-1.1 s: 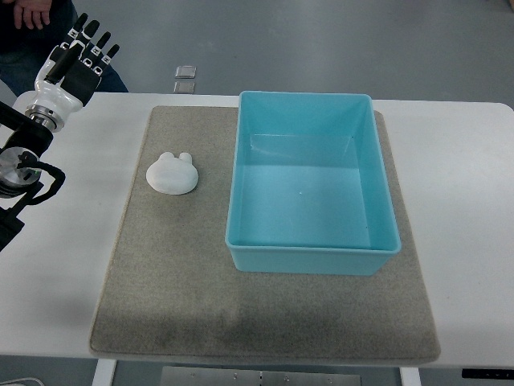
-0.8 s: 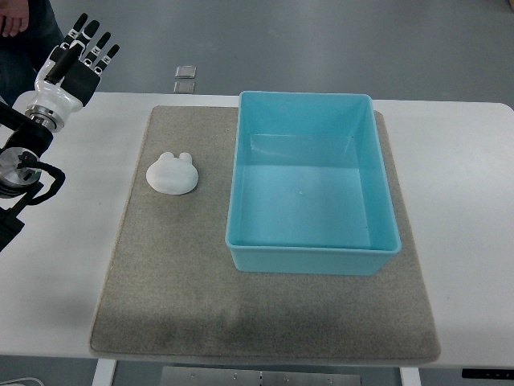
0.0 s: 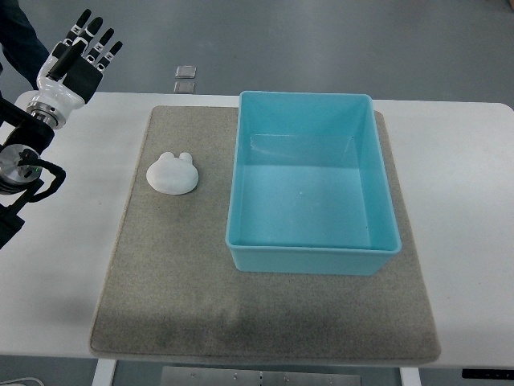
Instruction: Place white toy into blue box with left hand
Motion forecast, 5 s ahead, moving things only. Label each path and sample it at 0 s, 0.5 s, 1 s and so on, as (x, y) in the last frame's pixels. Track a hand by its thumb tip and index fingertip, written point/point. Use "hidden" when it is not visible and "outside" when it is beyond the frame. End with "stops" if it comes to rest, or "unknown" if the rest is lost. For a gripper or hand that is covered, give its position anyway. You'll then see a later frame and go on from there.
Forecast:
white bunny toy: (172, 175) (172, 175) (172, 175) (172, 175) (172, 175) (172, 175) (172, 175) (170, 176) (166, 177) (193, 146) (293, 142)
black and white left robot hand: (82, 43)/(88, 10) (107, 32)/(92, 11) (145, 65)/(131, 26) (150, 106)/(153, 60) (154, 147)/(175, 94) (157, 182)/(192, 125) (156, 191)/(188, 145) (156, 191)/(182, 154) (159, 187)/(173, 158) (188, 153)/(199, 123) (286, 148)/(300, 115)

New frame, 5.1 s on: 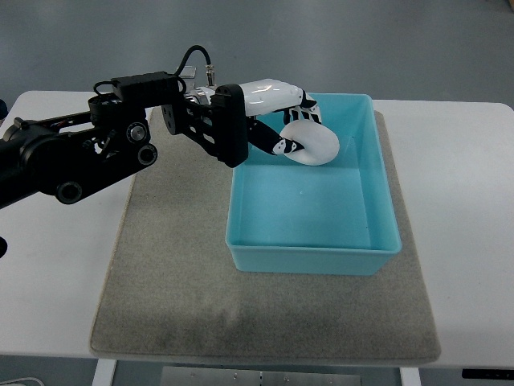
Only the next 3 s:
white bunny toy: (310, 142) (310, 185) (320, 200) stops
black and white left robot hand: (303, 147)/(318, 113) (301, 193)/(323, 161) (287, 186)/(325, 119) (264, 102)/(263, 47) (198, 27)/(174, 1) (124, 23)/(143, 2) (111, 38)/(128, 10)

